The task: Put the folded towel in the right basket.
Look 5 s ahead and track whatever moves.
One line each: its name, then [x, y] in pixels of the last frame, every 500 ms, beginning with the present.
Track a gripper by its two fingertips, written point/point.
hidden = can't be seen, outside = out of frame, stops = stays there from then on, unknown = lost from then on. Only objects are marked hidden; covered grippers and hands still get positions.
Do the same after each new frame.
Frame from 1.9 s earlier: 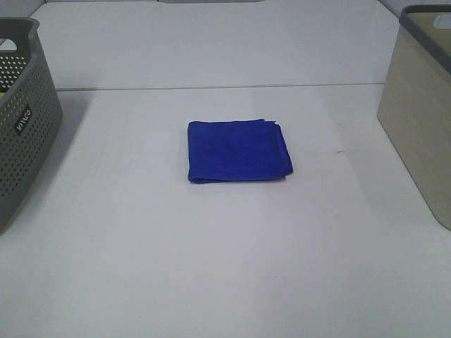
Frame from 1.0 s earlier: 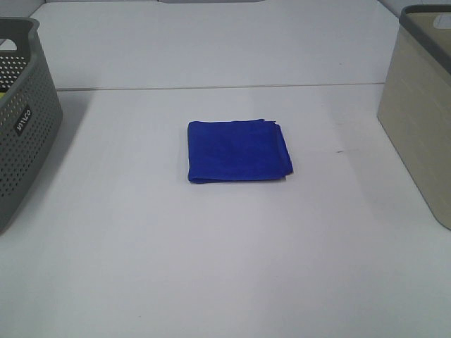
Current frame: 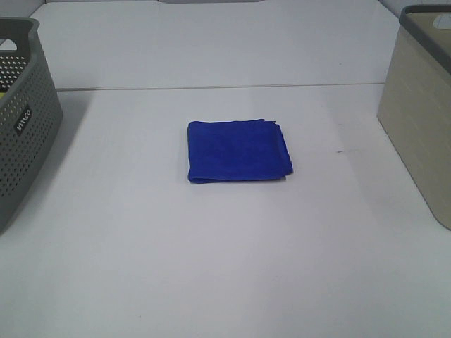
folded blue towel: [238, 151] [238, 151] [238, 151] [238, 151] [238, 151] [238, 151] [238, 151] [238, 151] [238, 151] [230, 151] [214, 153]
black robot gripper: outside outside outside outside outside outside outside [262, 108]/[313, 124] [266, 129]/[311, 146] [244, 135]/[286, 148] [220, 141]/[251, 143]

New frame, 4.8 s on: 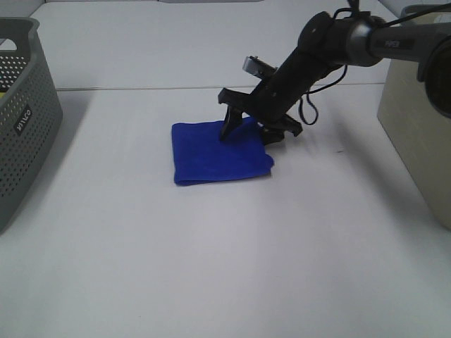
folded blue towel: [221, 151] [203, 156] [314, 83] [428, 8] hidden hidden hidden hidden hidden hidden hidden
black robot gripper: [222, 139]/[263, 144] [216, 144]/[233, 142] outside outside outside outside outside outside outside outside outside

